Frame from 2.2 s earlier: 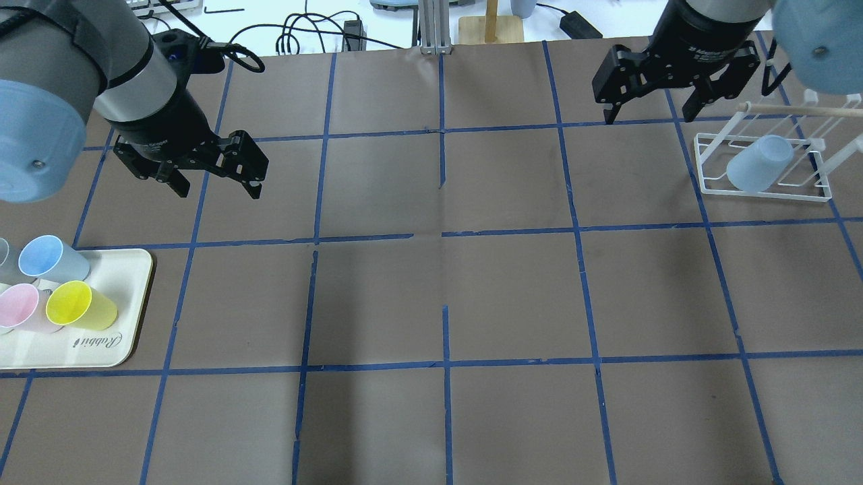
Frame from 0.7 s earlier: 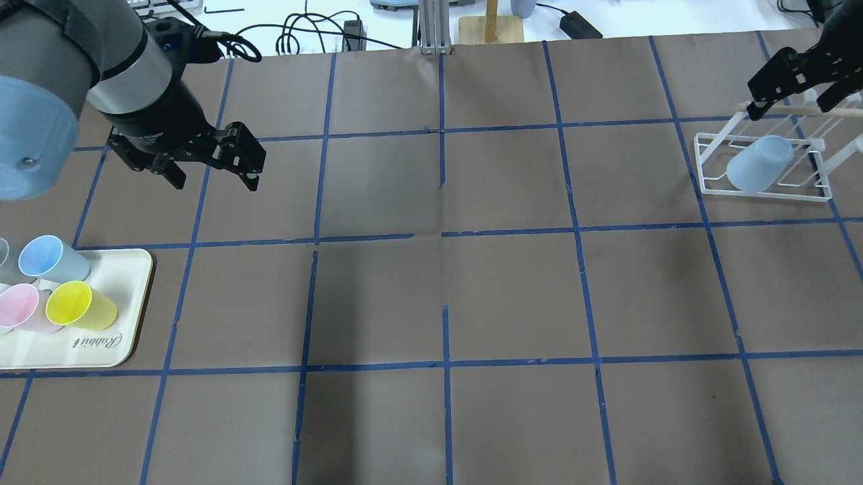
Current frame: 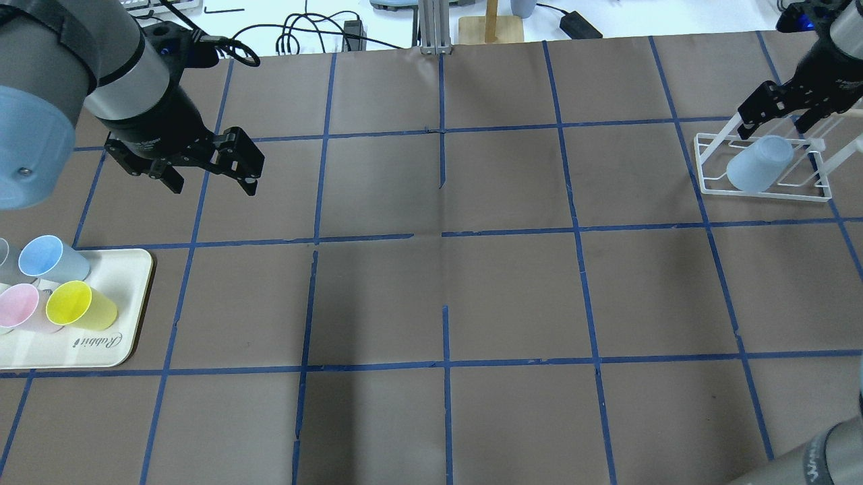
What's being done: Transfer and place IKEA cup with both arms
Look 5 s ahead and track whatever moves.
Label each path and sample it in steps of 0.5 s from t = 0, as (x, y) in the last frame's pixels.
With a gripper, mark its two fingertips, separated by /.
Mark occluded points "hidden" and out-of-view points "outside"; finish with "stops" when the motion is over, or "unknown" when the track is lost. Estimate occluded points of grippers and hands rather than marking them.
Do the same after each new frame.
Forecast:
light blue cup: (759, 163) (759, 163) (757, 163) (755, 163) (761, 156) (786, 130) (804, 103) (718, 56) (607, 15) (532, 0) (509, 6)
robot's left gripper: (184, 187)/(251, 189) (184, 188)/(251, 190) (184, 189)/(251, 191) (183, 190)/(250, 192) (182, 189)/(249, 191) (182, 190)/(249, 191) (189, 180)/(252, 177) (251, 157)/(299, 132) (306, 120)/(336, 62) (370, 91)/(389, 10) (394, 45)/outside
robot's right gripper: (746, 132)/(800, 127) (741, 145)/(793, 140) (736, 154)/(786, 149) (742, 157)/(785, 152) (749, 153)/(785, 149) (776, 125)/(815, 121) (803, 96)/(846, 93) (721, 47)/(747, 57) outside/(653, 14) outside outside/(535, 9)

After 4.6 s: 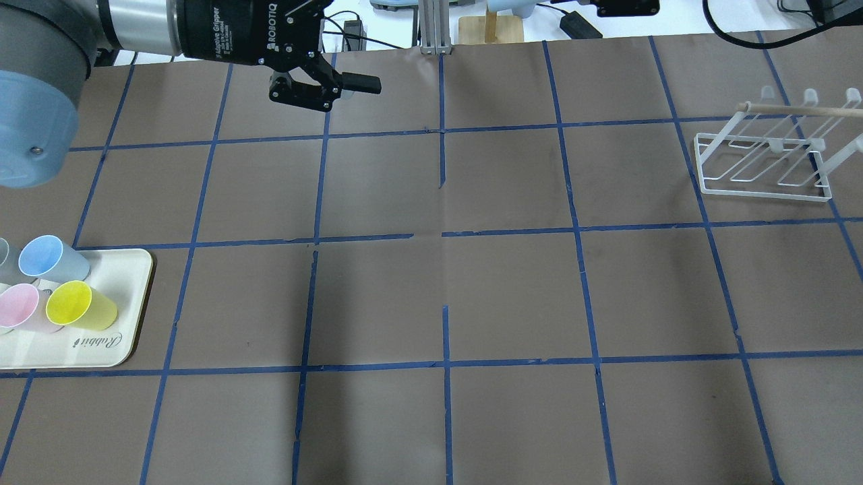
light blue cup: (518, 0) (506, 8) (492, 13) (478, 16) (463, 20) (468, 19) (475, 17) (480, 16) (483, 15) stops
robot's left gripper: (383, 83)/outside (395, 29)/outside (416, 19)/outside (434, 20)/outside (462, 30)/outside (476, 18)/outside (479, 12)/outside (483, 5)/outside stops
robot's right gripper: outside outside/(530, 15) outside/(499, 30) outside/(487, 34) outside/(486, 35) outside/(490, 34) outside/(495, 32) outside/(503, 28) outside/(506, 27) outside/(508, 25) outside/(512, 23)

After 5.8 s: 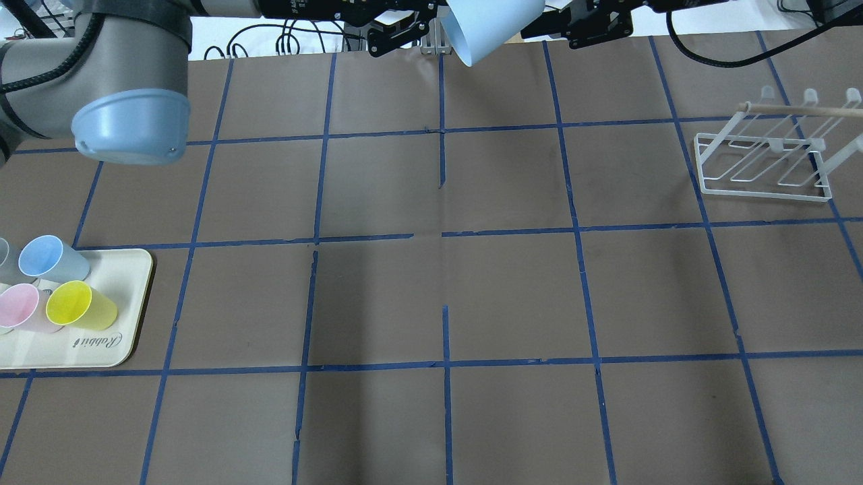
light blue cup: (491, 19) (461, 16) (430, 13) (381, 38) (289, 113) (167, 180) (84, 219) (79, 236) (87, 249) (89, 256) (96, 261)
robot's left gripper: outside outside outside (383, 8)/(383, 4) (315, 98)/(317, 96) (176, 178)/(178, 178) (89, 221)/(92, 221) (97, 240)/(100, 240) (98, 248)/(101, 249) (100, 256)/(102, 256) (93, 259)/(114, 263)
robot's right gripper: outside/(523, 27) outside/(523, 24) outside/(561, 28) (614, 57)/(652, 80) (649, 84)/(711, 96) (575, 109)/(643, 114) (576, 129)/(645, 132) (578, 132)/(646, 135) (577, 131)/(645, 135) (576, 129)/(645, 132) (577, 124)/(645, 127)

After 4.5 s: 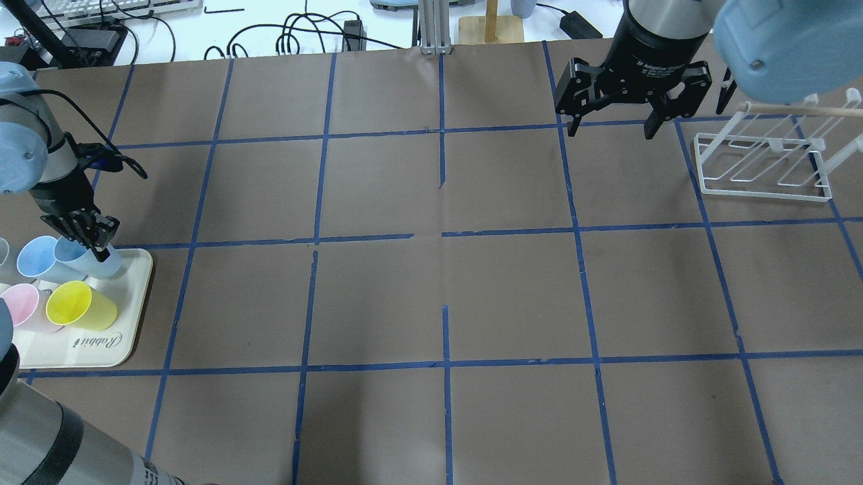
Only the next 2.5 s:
robot's left gripper: (100, 256)/(102, 256) (93, 259)/(114, 262) (72, 212)/(117, 214) (96, 133)/(155, 132) (174, 138)/(240, 138) (196, 180)/(262, 184)

